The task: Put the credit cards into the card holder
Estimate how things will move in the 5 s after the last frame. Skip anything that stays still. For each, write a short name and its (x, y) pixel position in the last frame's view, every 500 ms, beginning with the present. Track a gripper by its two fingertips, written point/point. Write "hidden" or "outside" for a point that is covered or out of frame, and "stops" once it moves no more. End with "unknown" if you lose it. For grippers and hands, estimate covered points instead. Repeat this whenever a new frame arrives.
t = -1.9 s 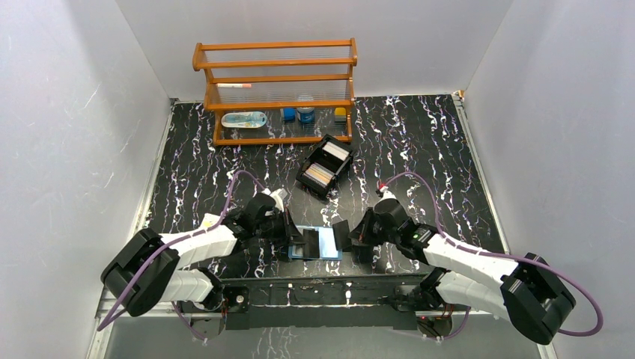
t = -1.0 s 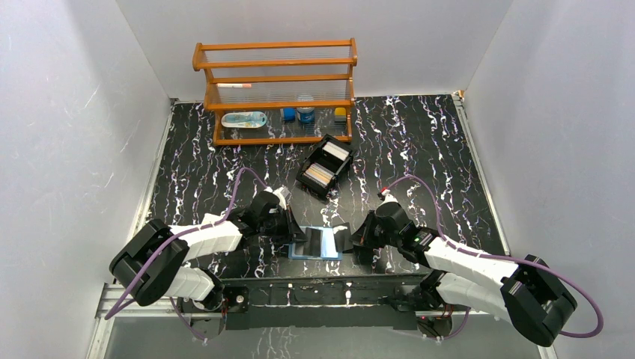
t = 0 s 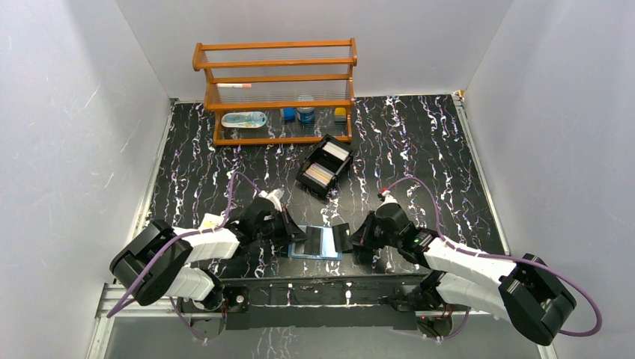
black credit card: (341, 237) (340, 237) (344, 236) (344, 238) (344, 240) (344, 238) (343, 238) (352, 233) (363, 227) (367, 225) (368, 224)
robot's left gripper: (307, 238)/(307, 238) (315, 240)/(316, 240) (315, 240)/(320, 239) (311, 239)/(319, 238) (319, 242)/(326, 240) (315, 241)/(325, 240) (304, 239)/(315, 239) (304, 240)/(315, 241) (313, 235)/(329, 238) (314, 239)/(333, 245) (317, 239)/(336, 245)
robot's right gripper: (351, 238)/(351, 238) (350, 238)/(350, 238) (352, 236)/(352, 236) (354, 238)/(354, 238) (351, 242)/(351, 242) (350, 239)/(350, 239) (349, 239)/(349, 239) (354, 231)/(354, 231) (370, 226)/(370, 226) stops

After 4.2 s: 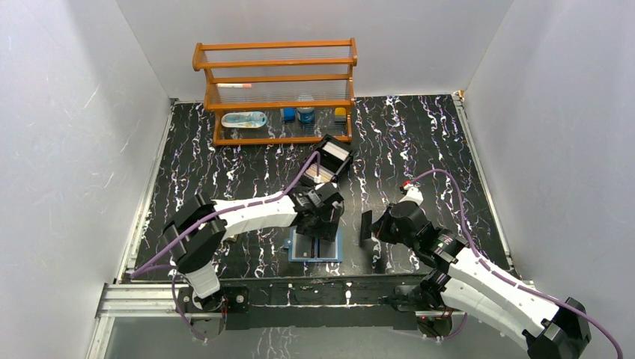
black credit card: (366, 225) (367, 224) (368, 223) (362, 230) (355, 238) (348, 246) (346, 249) stops
robot's left gripper: (313, 236)/(330, 240) (314, 239)/(333, 246) (318, 238)/(337, 245) (317, 240)/(336, 246) (323, 242)/(330, 244) (321, 243)/(321, 243) (305, 238)/(305, 238) (299, 243)/(299, 243) stops
robot's right gripper: (371, 227)/(371, 227) (373, 225)/(373, 225) (373, 225)/(373, 225) (373, 225)/(373, 225) (373, 226)/(373, 226) (360, 239)/(360, 239) (354, 249)/(354, 249) (353, 249)/(353, 249) (355, 253)/(355, 253) stops

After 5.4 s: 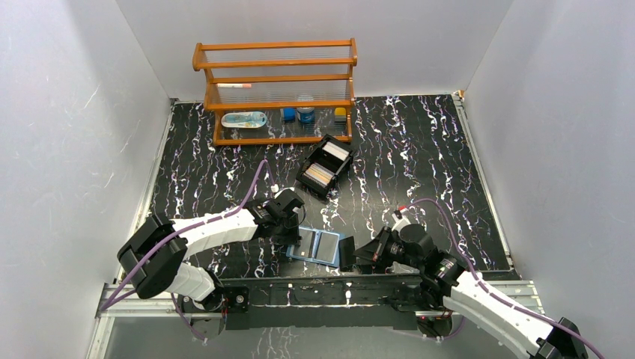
robot's left gripper: (299, 243)/(299, 243) (299, 243)/(299, 243) (299, 244)/(299, 244) (299, 244)/(299, 244) (299, 244)/(299, 244) (299, 243)/(300, 243) (299, 243)/(300, 243) (299, 243)/(300, 243) (299, 243)/(300, 243) (301, 240)/(307, 240) (310, 247)/(322, 249)

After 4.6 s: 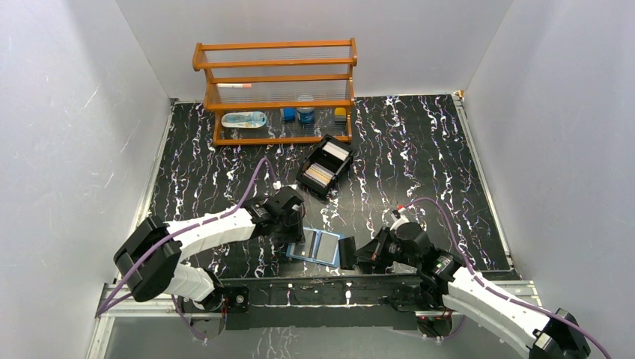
black credit card: (347, 252) (344, 250) (342, 247) (353, 236) (365, 227) (367, 227) (367, 227) (366, 227) (362, 230) (354, 237) (347, 236)
robot's left gripper: (299, 241)/(304, 241) (311, 246)/(322, 248) (312, 248)/(320, 250) (311, 244)/(322, 246) (312, 242)/(332, 249) (312, 241)/(332, 249) (315, 241)/(334, 248) (316, 242)/(332, 248) (318, 243)/(331, 247) (320, 242)/(334, 244) (320, 239)/(333, 239)
robot's right gripper: (356, 253)/(356, 253) (353, 252)/(353, 252) (349, 248)/(349, 248) (358, 238)/(358, 238) (373, 231)/(373, 231) (373, 229)/(373, 229) (373, 230)/(373, 230) (372, 230)/(372, 230) (372, 229)/(372, 229) (364, 238)/(364, 238) (356, 233)/(356, 233)

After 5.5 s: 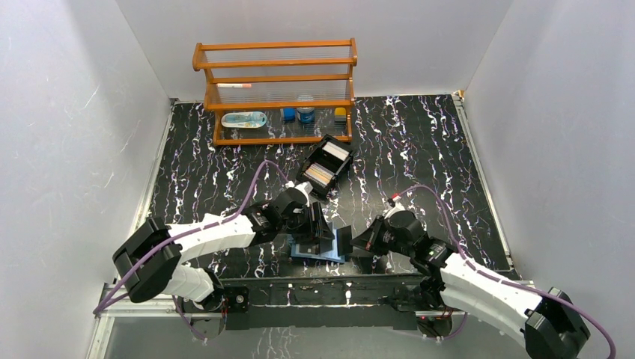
black credit card: (344, 240) (338, 242) (337, 243) (333, 242) (317, 239) (320, 241) (321, 245) stops
robot's left gripper: (321, 240)/(332, 238) (320, 241)/(330, 239) (313, 235)/(329, 233) (290, 229)/(305, 228) (283, 224)/(296, 223) (286, 241)/(299, 242) (284, 247)/(288, 247) (282, 239)/(296, 239) (279, 235)/(294, 235) (280, 241)/(290, 240) (282, 246)/(287, 246)
robot's right gripper: (352, 242)/(352, 242) (344, 243)/(344, 243) (342, 244)/(342, 244) (337, 243)/(337, 243) (324, 235)/(324, 235) (329, 242)/(329, 242) stops

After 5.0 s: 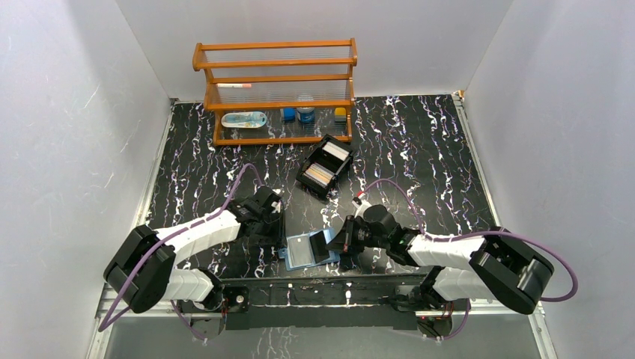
robot's left gripper: (281, 246)/(286, 246) (284, 245)/(287, 245) (287, 245)/(287, 245) (287, 245)/(287, 245) (287, 245)/(287, 245) (286, 246)/(286, 246) (288, 248)/(288, 248) (289, 243)/(295, 241) (285, 250)/(298, 248) stops
robot's right gripper: (327, 246)/(327, 246) (326, 246)/(326, 246) (322, 247)/(322, 247) (330, 250)/(330, 250) (327, 256)/(327, 256) (326, 254)/(326, 254) (318, 252)/(318, 252) (318, 243)/(324, 244) (312, 242)/(321, 243) (306, 246)/(314, 246) (324, 226)/(340, 227)

